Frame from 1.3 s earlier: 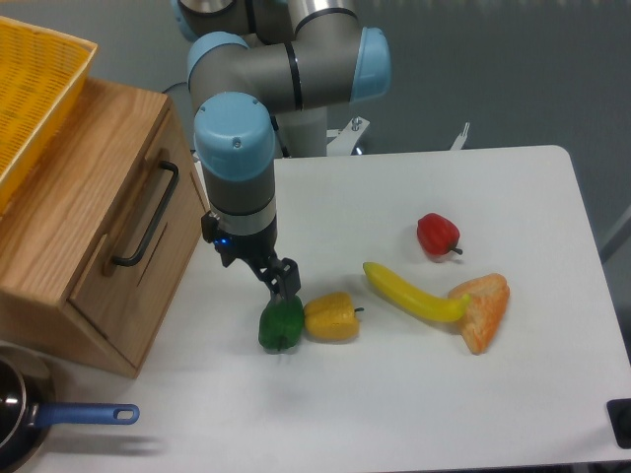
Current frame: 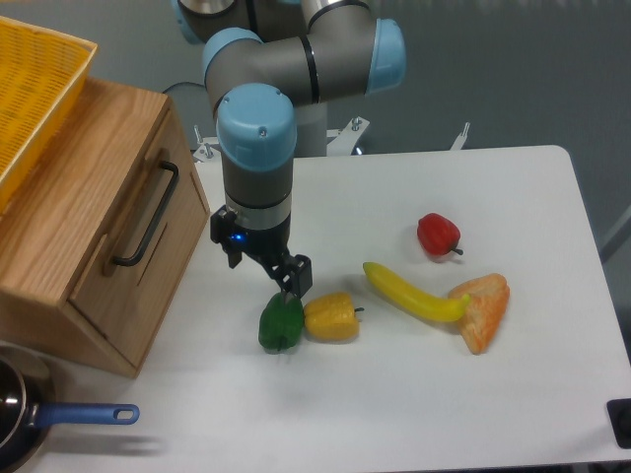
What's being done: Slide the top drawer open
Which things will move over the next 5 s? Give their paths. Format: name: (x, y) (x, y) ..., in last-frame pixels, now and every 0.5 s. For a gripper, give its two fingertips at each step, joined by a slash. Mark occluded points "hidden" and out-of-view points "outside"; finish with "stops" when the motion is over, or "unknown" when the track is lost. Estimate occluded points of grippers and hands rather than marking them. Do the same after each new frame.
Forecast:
wooden drawer with black handle: (65, 208) (65, 208) (65, 208) (65, 208) (65, 208) (65, 208) (67, 209) (69, 209) (76, 211) (99, 217) (121, 223)
gripper: (286, 299)/(238, 266) (282, 282)/(230, 254) (251, 262)/(196, 234) (230, 259)/(175, 230) (207, 248)/(152, 216) (206, 250)/(152, 219) (202, 251)/(148, 219) (198, 253)/(145, 221) (207, 258)/(155, 226) (226, 260)/(173, 231) (258, 265)/(204, 236)

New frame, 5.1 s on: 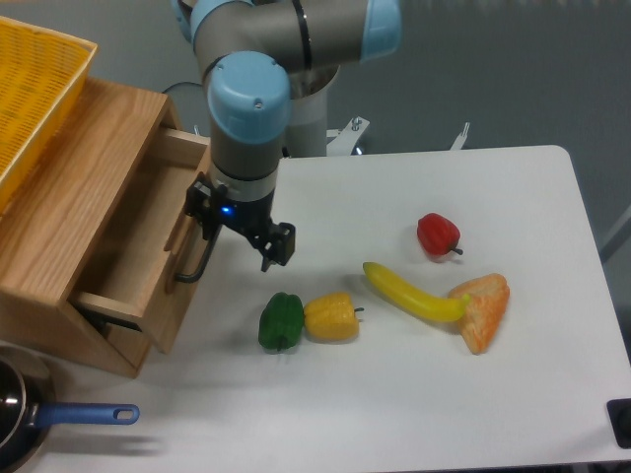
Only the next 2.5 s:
wooden drawer with black handle: (126, 225) (142, 229) (157, 233) (173, 237) (184, 241) (185, 241)
gripper: (265, 266)/(211, 237) (293, 265)/(240, 236) (310, 264)/(257, 234) (315, 260)/(261, 231) (339, 244)/(287, 211) (338, 234)/(288, 200)

